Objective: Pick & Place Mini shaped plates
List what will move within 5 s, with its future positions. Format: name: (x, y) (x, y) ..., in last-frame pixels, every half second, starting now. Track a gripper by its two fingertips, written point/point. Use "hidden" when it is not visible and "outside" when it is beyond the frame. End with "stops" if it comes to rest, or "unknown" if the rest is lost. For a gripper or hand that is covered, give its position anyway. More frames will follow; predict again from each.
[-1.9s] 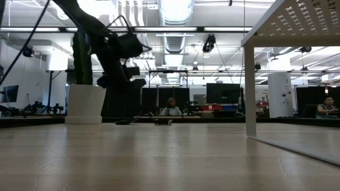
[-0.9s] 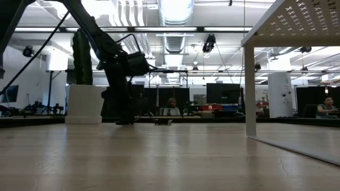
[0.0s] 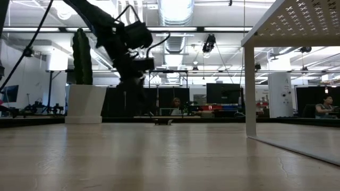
black leaf-shaped mini plate: (140, 107) (188, 92) (202, 114) (206, 123) stops
robot's left gripper: (144, 104)/(144, 104) (182, 95)/(182, 95) (203, 118)/(203, 118) (205, 128)/(205, 128) (206, 125)/(205, 127) (200, 92)/(199, 94) (177, 54)/(176, 54) (143, 38)/(142, 38) (130, 30)/(129, 30) stops
robot's right gripper: outside outside outside outside outside outside (238, 27)/(238, 27) (222, 55)/(222, 55) (222, 76)/(224, 77) (217, 109)/(222, 110) (209, 120)/(213, 120)

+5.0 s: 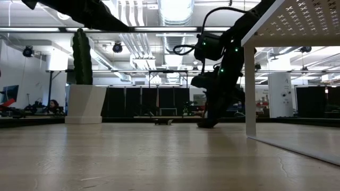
black leaf-shaped mini plate: (208, 123) (211, 123) (208, 123) (219, 87) (238, 40) hidden hidden hidden hidden hidden hidden
robot's left gripper: (130, 31)/(129, 31) (130, 31)/(129, 31) (130, 31)/(129, 31) (130, 32)/(129, 31) (129, 33)/(129, 33) (129, 34)/(128, 34) (130, 34)/(129, 33) (130, 34)/(129, 34) (130, 33)/(129, 33) (130, 34)/(129, 34) (132, 40)/(132, 41)
robot's right gripper: (209, 120)/(213, 120) (211, 125)/(215, 126) (212, 125)/(213, 125) (218, 91)/(218, 91) (253, 37)/(253, 37) (300, 13)/(300, 13) outside outside outside outside outside

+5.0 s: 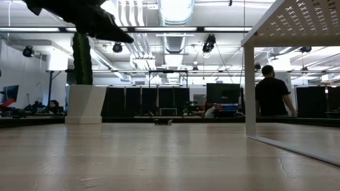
dark footed mini plate: (163, 121) (163, 121) (163, 121) (163, 121) (164, 121) (166, 118) (179, 117) (207, 119) (216, 123) stops
robot's left gripper: (132, 40)/(132, 41) (146, 77)/(145, 78) (157, 108)/(156, 110) (159, 116)/(159, 118) (159, 119)/(158, 121) (161, 124)/(161, 125) (178, 115)/(178, 115) (208, 114)/(208, 114) (217, 126)/(217, 126) (214, 120)/(214, 123) (204, 72)/(203, 73)
robot's right gripper: outside outside outside outside outside outside outside outside outside outside (259, 17)/(261, 19)

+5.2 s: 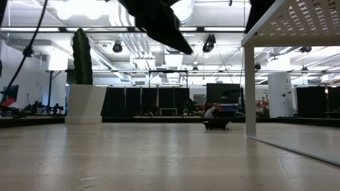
dark footed mini plate: (217, 125) (217, 125) (217, 125) (217, 125) (217, 125) (218, 125) (218, 125) (218, 125) (217, 119) (228, 71) (249, 29)
robot's left gripper: (192, 54)/(191, 54) (157, 33)/(157, 32) (151, 35)/(151, 34) (149, 41)/(149, 40) stops
robot's right gripper: (246, 34)/(248, 36) (229, 69)/(231, 71) (228, 98)/(229, 99) (222, 116)/(224, 116) (218, 120)/(219, 120) (221, 122)/(222, 123) (222, 123)/(223, 124) (220, 124)/(221, 125) (221, 122)/(221, 122) (221, 69)/(221, 69) (261, 2)/(261, 2)

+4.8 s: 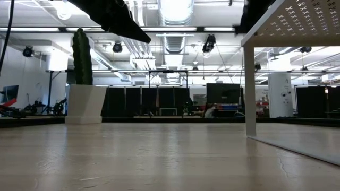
robot's left gripper: (149, 41)/(149, 40) (149, 40)/(149, 40) (150, 40)/(149, 39) (150, 40)/(149, 39) (150, 38)/(150, 38) (150, 39)/(150, 38) (150, 38)/(150, 38) (150, 38)/(150, 38) (150, 38)/(150, 38) (151, 15)/(151, 15) outside
robot's right gripper: (243, 30)/(243, 30) outside outside outside outside outside outside outside outside outside outside

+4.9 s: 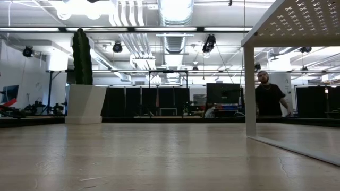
robot's left gripper: outside outside outside outside (74, 7)/(74, 7) (81, 28)/(81, 28) (83, 42)/(83, 42) (82, 48)/(82, 48) stops
robot's right gripper: outside outside outside outside outside outside (300, 10)/(300, 10) (293, 33)/(293, 33) (295, 39)/(295, 39) stops

